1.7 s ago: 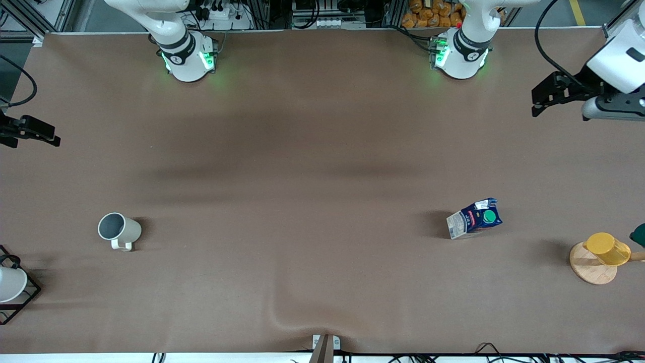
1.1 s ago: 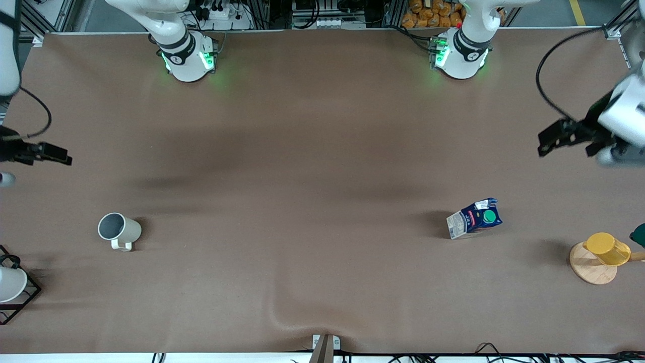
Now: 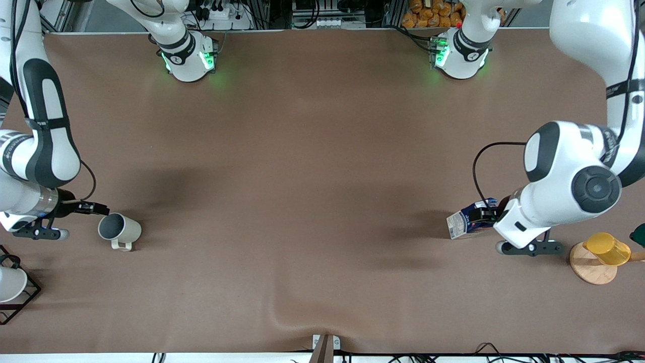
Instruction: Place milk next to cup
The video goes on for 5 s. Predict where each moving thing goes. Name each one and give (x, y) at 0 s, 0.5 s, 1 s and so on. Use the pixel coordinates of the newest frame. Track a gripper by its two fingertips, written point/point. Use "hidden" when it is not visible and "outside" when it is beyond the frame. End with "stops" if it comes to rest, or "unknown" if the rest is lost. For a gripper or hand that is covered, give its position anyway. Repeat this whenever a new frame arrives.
grey mug: (119, 230) (119, 230) (122, 228) (120, 227) (124, 225) (167, 220) (241, 211) (292, 213) (312, 213) (321, 213) (325, 213)
blue and white milk carton: (474, 219) (474, 219) (474, 218) (479, 218) (483, 218) (470, 212) (455, 208) (439, 196) (426, 184) (413, 173) (405, 165)
robot's left gripper: (475, 219)/(509, 219) (473, 218)/(505, 217) (468, 215)/(497, 214) (479, 213)/(494, 212) (485, 213)/(498, 212) (470, 204)/(483, 203) (457, 199)/(470, 198) (444, 185)/(456, 184) (426, 169)/(439, 167) (414, 154)/(428, 152) (409, 150)/(422, 149)
robot's right gripper: (84, 210)/(106, 211) (101, 218)/(116, 220) (107, 223)/(108, 223) (104, 224)/(105, 224) (107, 220)/(108, 221) (151, 212)/(152, 212) (230, 199)/(231, 199) (285, 204)/(286, 205) (304, 203)/(304, 204) (315, 201)/(316, 201) (313, 202)/(319, 207)

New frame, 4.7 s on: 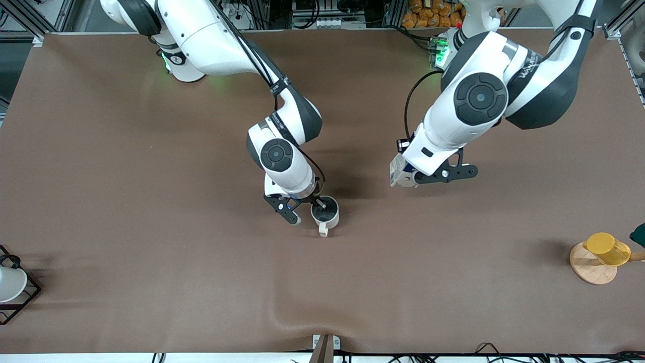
blue and white milk carton: (407, 167) (403, 163) (397, 158) (380, 143) (361, 138) (349, 150) (336, 161) (330, 176) (329, 181) stops
robot's left gripper: (411, 152)/(425, 150) (407, 148)/(421, 147) (401, 142)/(414, 140) (384, 126)/(398, 125) (352, 104)/(365, 102) (326, 123)/(338, 121) (324, 144)/(336, 142) (327, 165)/(338, 164) (326, 171)/(337, 170) (326, 173)/(337, 172) (316, 174)/(344, 171)
robot's right gripper: (316, 202)/(317, 203) (306, 197)/(319, 208) (262, 194)/(285, 214) (176, 203)/(206, 218) (89, 209)/(122, 218) (34, 177)/(74, 184) outside/(32, 155) outside/(25, 128) outside/(38, 123) stops

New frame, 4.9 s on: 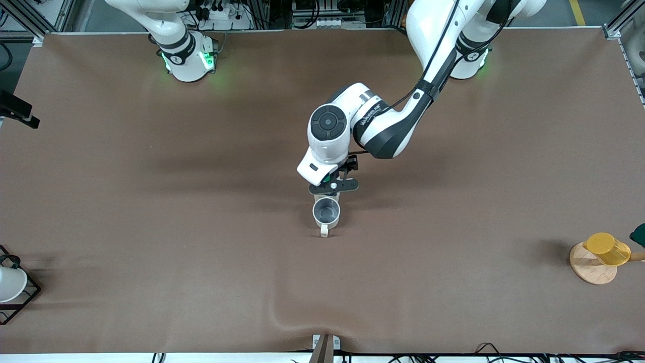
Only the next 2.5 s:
robot's left gripper: (317, 174)/(344, 171) (309, 168)/(342, 165) (378, 179)/(413, 169) (488, 166)/(527, 154) (536, 121)/(581, 118) (563, 108)/(607, 104)

